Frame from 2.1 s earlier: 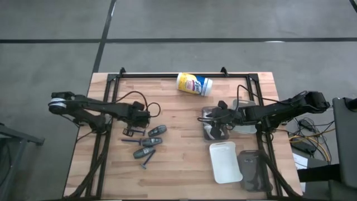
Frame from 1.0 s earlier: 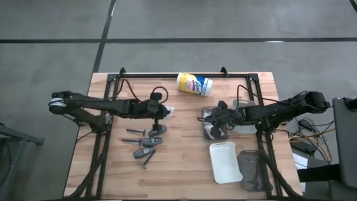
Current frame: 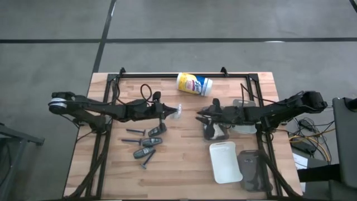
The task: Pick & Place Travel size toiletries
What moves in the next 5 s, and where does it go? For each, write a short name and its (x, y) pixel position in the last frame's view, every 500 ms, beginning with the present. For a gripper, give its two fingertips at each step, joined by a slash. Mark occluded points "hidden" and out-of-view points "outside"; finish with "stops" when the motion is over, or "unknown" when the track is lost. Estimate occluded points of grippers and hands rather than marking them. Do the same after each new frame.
small white plastic packet: (176, 112) (176, 112) (176, 109) (178, 109) (188, 109) (202, 108) (205, 112) (209, 115) (211, 118) stops
robot's left gripper: (177, 108)/(177, 108) (177, 109)/(177, 109) (178, 111)/(178, 111) (178, 112)/(178, 112) (177, 111)/(178, 114) (176, 113)/(176, 117) (176, 115)/(176, 118) stops
robot's right gripper: (196, 118)/(197, 113) (181, 122)/(183, 114) (177, 115)/(180, 108) (180, 113)/(180, 112) (190, 111)/(190, 110) (207, 110)/(207, 109) (212, 118)/(213, 117) (214, 126)/(215, 126) (216, 128)/(217, 126) (216, 129)/(219, 123) (214, 122)/(216, 117)

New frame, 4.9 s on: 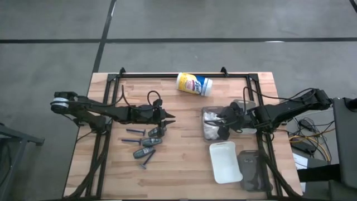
small gray toiletry bottle: (157, 131) (157, 131) (157, 131) (157, 131) (157, 131) (157, 131) (157, 131) (157, 131) (163, 133) (168, 136) (180, 145)
robot's left gripper: (175, 116)/(175, 120) (175, 118)/(175, 122) (175, 119)/(175, 123) (173, 124)/(173, 128) (162, 135)/(161, 139) (163, 132)/(163, 136) (161, 125)/(162, 132) (159, 125)/(161, 132) (161, 126)/(163, 133) (171, 130)/(171, 139) (184, 139)/(183, 147)
robot's right gripper: (214, 122)/(216, 117) (214, 122)/(216, 119) (213, 129)/(213, 128) (224, 132)/(224, 130) (224, 134)/(223, 131) stops

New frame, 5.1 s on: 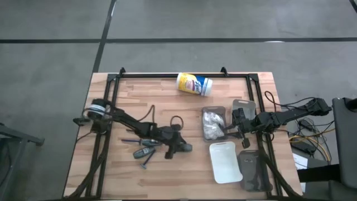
small gray toiletry bottle: (183, 147) (186, 148) (188, 148) (189, 147) (188, 148) (189, 150) (193, 152) (199, 154) stops
robot's left gripper: (187, 143)/(185, 151) (196, 146)/(193, 154) (183, 137)/(182, 145) (178, 135)/(178, 140) (179, 138)/(179, 141) (185, 143)/(184, 146) (191, 150)/(191, 154) (196, 151)/(195, 155) (190, 140)/(189, 144) (180, 136)/(180, 140) (177, 137)/(176, 140)
robot's right gripper: (224, 134)/(223, 131) (223, 133)/(223, 132) (223, 134)/(223, 132) (224, 135)/(223, 131) (224, 135)/(222, 130) (224, 136)/(222, 129) (224, 136)/(222, 129) (224, 136)/(222, 130) (224, 135)/(222, 131) (224, 133)/(223, 131) (223, 127)/(222, 126)

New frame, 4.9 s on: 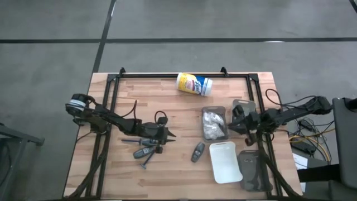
small gray toiletry bottle: (198, 152) (198, 152) (198, 152) (198, 152) (198, 152) (198, 152) hidden hidden (199, 147) (210, 148) (217, 153)
robot's right gripper: (227, 128)/(226, 126) (202, 131)/(202, 129) (193, 141)/(192, 137) (196, 148)/(193, 141) (198, 151)/(194, 142) (200, 158)/(195, 147) (202, 157)/(198, 148) (202, 155)/(198, 148) (201, 152)/(198, 145) (212, 152)/(210, 144) (220, 161)/(218, 153)

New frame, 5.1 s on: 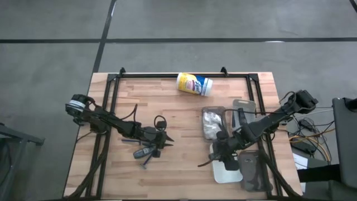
robot's left gripper: (175, 141)/(174, 145) (175, 141)/(174, 145) (175, 141)/(174, 145) (175, 141)/(174, 145) (171, 139)/(170, 143) (160, 137)/(159, 140) (155, 134)/(154, 140) (153, 137)/(152, 145) (152, 137)/(152, 145) (153, 132)/(154, 140) (154, 133)/(154, 140)
robot's right gripper: (220, 161)/(218, 153) (223, 158)/(222, 151) (223, 159)/(222, 150) (223, 160)/(222, 150) (222, 160)/(221, 151) (208, 147)/(209, 139) (205, 146)/(206, 140) (204, 146)/(204, 142) (202, 146)/(202, 144) (200, 147)/(200, 145) (199, 149)/(199, 145)

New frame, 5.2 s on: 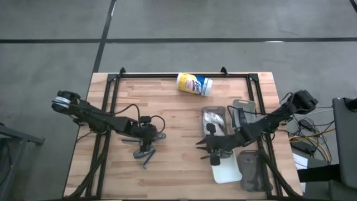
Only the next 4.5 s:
small gray toiletry bottle: (156, 137) (164, 138) (170, 137) (175, 136) (176, 132) (175, 130) (174, 127) (173, 125) (172, 127) (171, 128)
robot's left gripper: (156, 133)/(156, 140) (164, 134)/(163, 142) (170, 136)/(168, 145) (174, 129)/(173, 138) (174, 125)/(173, 134) (174, 123)/(173, 132) (173, 120)/(172, 128) (171, 118)/(171, 126) stops
robot's right gripper: (196, 147)/(196, 145) (191, 138)/(191, 137) (190, 139)/(190, 134) (180, 139)/(182, 129) (169, 137)/(172, 125) (170, 132)/(173, 125) (170, 130)/(173, 123) stops

